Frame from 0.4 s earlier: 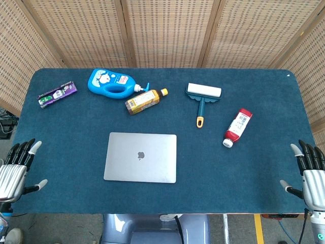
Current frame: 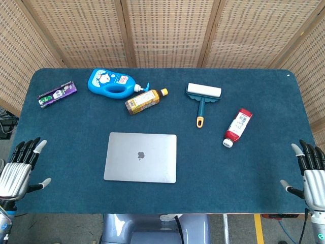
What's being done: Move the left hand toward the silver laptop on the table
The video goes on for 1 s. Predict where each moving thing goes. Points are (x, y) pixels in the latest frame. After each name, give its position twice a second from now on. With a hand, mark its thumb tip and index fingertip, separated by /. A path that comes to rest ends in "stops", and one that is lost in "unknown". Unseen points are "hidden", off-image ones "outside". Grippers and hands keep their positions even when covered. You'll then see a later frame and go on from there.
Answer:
left robot hand: (50, 179)/(46, 141) (95, 164)/(105, 142) (124, 170)/(138, 152)
right robot hand: (281, 180)/(292, 144) (285, 178)/(298, 142) (287, 178)/(300, 141)

